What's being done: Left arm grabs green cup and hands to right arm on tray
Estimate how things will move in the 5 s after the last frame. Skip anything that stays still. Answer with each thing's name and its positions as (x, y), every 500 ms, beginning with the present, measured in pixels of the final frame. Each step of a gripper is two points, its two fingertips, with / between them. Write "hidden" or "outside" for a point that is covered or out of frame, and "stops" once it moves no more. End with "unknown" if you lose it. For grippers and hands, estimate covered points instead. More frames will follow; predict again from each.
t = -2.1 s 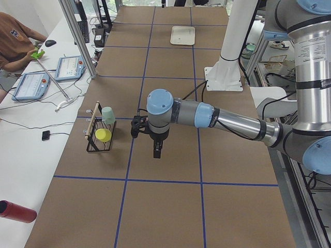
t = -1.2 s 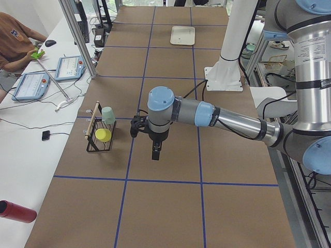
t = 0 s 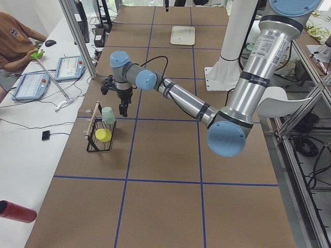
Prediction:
pale green cup: (108, 115) (108, 115) (108, 115) (108, 115) (108, 115) (115, 104) (123, 91) (131, 78) hidden hidden hidden
robot's left gripper: (126, 116)/(130, 104) (117, 112)/(123, 102) (110, 113)/(116, 105) (105, 115)/(111, 107) (103, 115)/(109, 109) (101, 111)/(106, 106) (106, 99)/(111, 94) (125, 80)/(127, 74) (146, 57)/(145, 48) (152, 46)/(151, 36) (155, 45)/(153, 34)
robot's right gripper: (167, 13)/(167, 10) (167, 14)/(167, 11) (167, 15)/(167, 11) (167, 15)/(166, 12) (167, 15)/(166, 12) (167, 15)/(166, 12) (166, 15)/(165, 12) (160, 18)/(160, 15) (155, 26)/(155, 24) (154, 29)/(154, 28) (155, 28)/(156, 29)

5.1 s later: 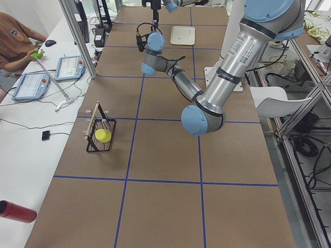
pale green cup: hidden hidden (168, 25) (169, 21) (169, 18) (169, 17) (170, 16) (170, 16) (171, 16) (172, 17) (171, 21)
robot's left gripper: (156, 44)/(154, 34) (163, 39)/(160, 30) (168, 33)/(163, 24) (168, 29)/(163, 20) (170, 26)/(165, 17) (170, 25)/(165, 17) (170, 24)/(164, 16) (172, 24)/(167, 16) (173, 25)/(168, 18) (174, 26)/(168, 17) (170, 29)/(162, 17)
robot's right gripper: (156, 27)/(157, 29) (157, 22)/(159, 27) (162, 23)/(165, 32) (166, 21)/(170, 32) (167, 19)/(171, 31) (168, 18)/(172, 30) (170, 19)/(174, 31) (171, 19)/(174, 30) (173, 23)/(173, 26) stops

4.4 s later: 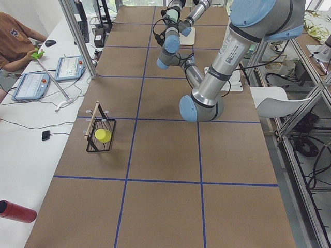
pale green cup: (172, 17) (171, 21) (170, 25) (172, 26) (176, 27) (179, 27) (181, 28) (182, 29) stops
robot's left gripper: (174, 26)/(168, 17) (171, 28)/(164, 17) (161, 36)/(153, 24) (158, 42)/(150, 30) (158, 44)/(150, 32) (158, 45)/(149, 33) (158, 46)/(149, 34) (158, 46)/(150, 34) (157, 45)/(148, 33) (143, 54)/(136, 40) (122, 84)/(118, 68)
robot's right gripper: (173, 24)/(173, 24) (173, 24)/(173, 25) (171, 30)/(171, 30) (173, 30)/(173, 30) (175, 28)/(175, 28) (178, 26)/(178, 26) (182, 29)/(182, 29) (182, 30)/(182, 30) (181, 28)/(182, 27) (176, 16)/(177, 14) (171, 12)/(171, 10)

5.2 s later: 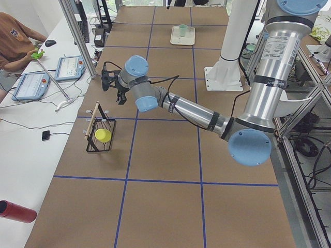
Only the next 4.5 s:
robot's left gripper: (117, 101)/(116, 85) (120, 141)/(126, 126) (149, 164)/(155, 148) (169, 170)/(172, 152) (167, 164)/(168, 146) (162, 161)/(163, 143) (156, 160)/(158, 143) (155, 159)/(158, 142) (154, 160)/(156, 142) (152, 163)/(154, 145)
robot's right gripper: (168, 11)/(169, 8) (168, 12)/(168, 10) (168, 14)/(168, 11) (167, 12)/(166, 8) (167, 7)/(166, 2) (163, 1)/outside (159, 1)/outside stops

